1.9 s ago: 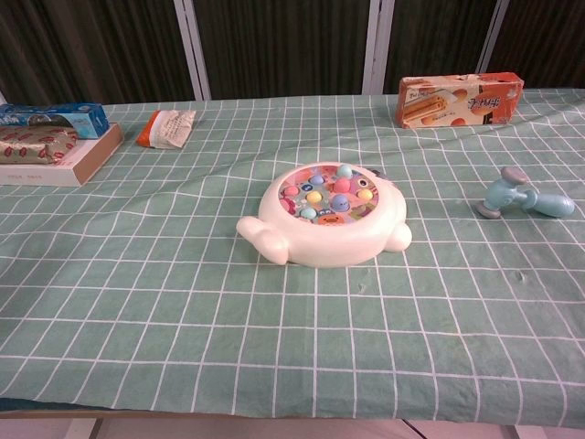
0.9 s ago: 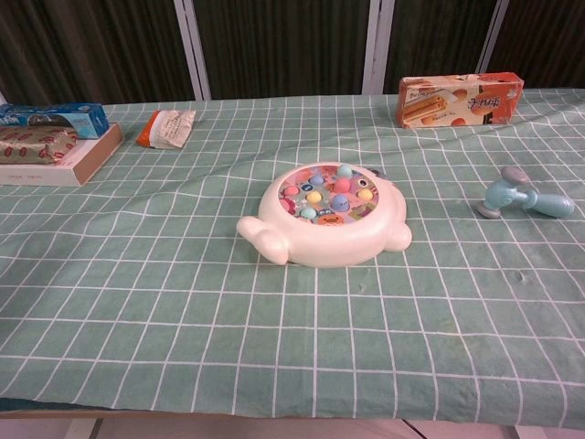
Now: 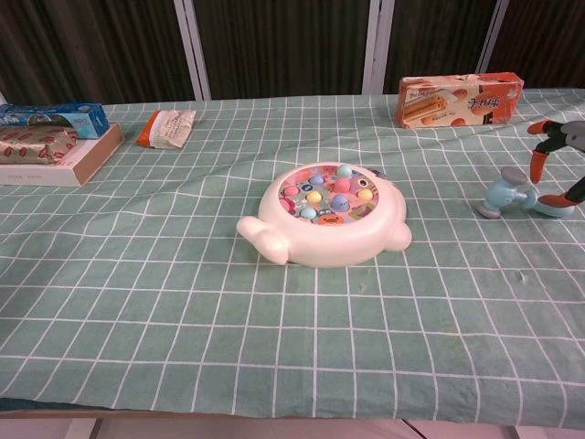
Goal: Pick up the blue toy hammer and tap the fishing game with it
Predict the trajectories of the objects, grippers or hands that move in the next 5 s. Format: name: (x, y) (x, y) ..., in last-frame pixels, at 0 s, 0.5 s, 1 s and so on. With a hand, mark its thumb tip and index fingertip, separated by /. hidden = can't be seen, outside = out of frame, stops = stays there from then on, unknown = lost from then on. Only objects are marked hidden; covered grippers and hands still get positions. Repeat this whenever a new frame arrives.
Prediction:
blue toy hammer: (523, 196) (523, 196) (524, 196) (527, 197) (529, 197) (529, 197) (529, 197) (529, 197) (528, 198) (528, 195) (517, 162)
right robot hand: (539, 198)/(535, 181) (526, 199)/(523, 187) (524, 202)/(522, 190) (525, 201)/(525, 190) (527, 201)/(528, 191) (527, 202)/(528, 192) (527, 202)/(528, 193) (526, 203)/(527, 194) (526, 203)/(526, 194) (524, 201)/(526, 192) (514, 168)/(516, 157)

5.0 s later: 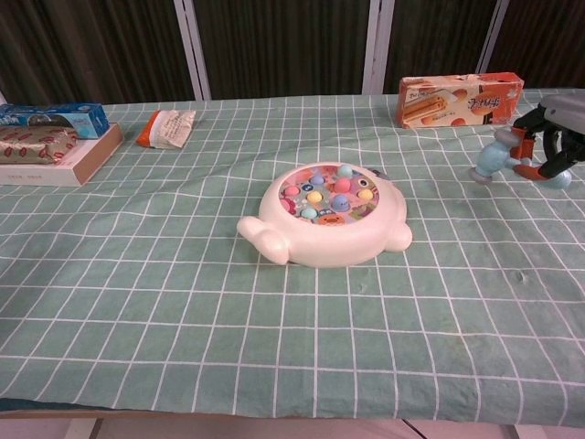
blue toy hammer: (517, 162) (457, 130) (396, 130) (374, 146) (369, 153) (377, 157) (382, 123) (376, 136) (374, 145) (414, 134) (466, 154)
right robot hand: (514, 168)/(516, 157) (451, 136)/(453, 124) (389, 134)/(388, 122) (368, 149)/(366, 137) (366, 156)/(365, 144) (373, 163)/(371, 151) (377, 129)/(375, 115) (375, 143)/(373, 130) (375, 151)/(373, 139) (411, 140)/(409, 127) (462, 160)/(459, 147)

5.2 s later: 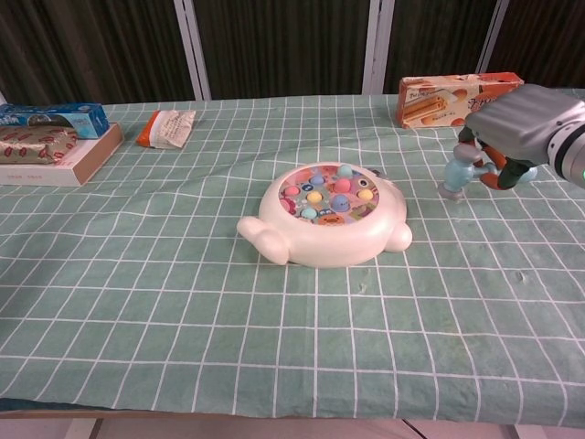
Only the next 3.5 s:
blue toy hammer: (484, 172) (477, 190) (476, 195) (480, 197) stops
right robot hand: (481, 178)/(478, 166) (473, 194)/(470, 183) (472, 200)/(470, 188) (478, 201)/(476, 190) (482, 201)/(480, 190) (484, 201)/(479, 186) (496, 198)/(484, 172) (533, 188)/(503, 137)

